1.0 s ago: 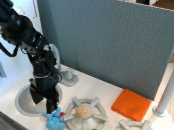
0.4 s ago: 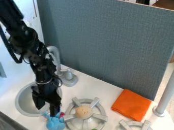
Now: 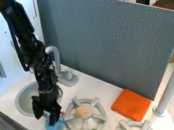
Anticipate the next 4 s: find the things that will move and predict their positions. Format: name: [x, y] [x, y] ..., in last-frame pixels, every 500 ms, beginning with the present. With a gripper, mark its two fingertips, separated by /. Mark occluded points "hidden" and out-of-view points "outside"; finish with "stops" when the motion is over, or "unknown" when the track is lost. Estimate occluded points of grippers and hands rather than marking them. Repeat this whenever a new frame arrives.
blue plush toy: [55, 121] [53, 123] [55, 105] [88, 95] [130, 104] [138, 125] hidden hidden [140, 128]
black robot gripper: [38, 119]/[51, 125] [40, 128]/[51, 129] [45, 113]/[52, 117] [77, 101]/[84, 106] [117, 107]/[123, 113] [123, 126]/[130, 127] [127, 129]/[137, 129] [103, 123]/[113, 129] [79, 117]/[89, 129]

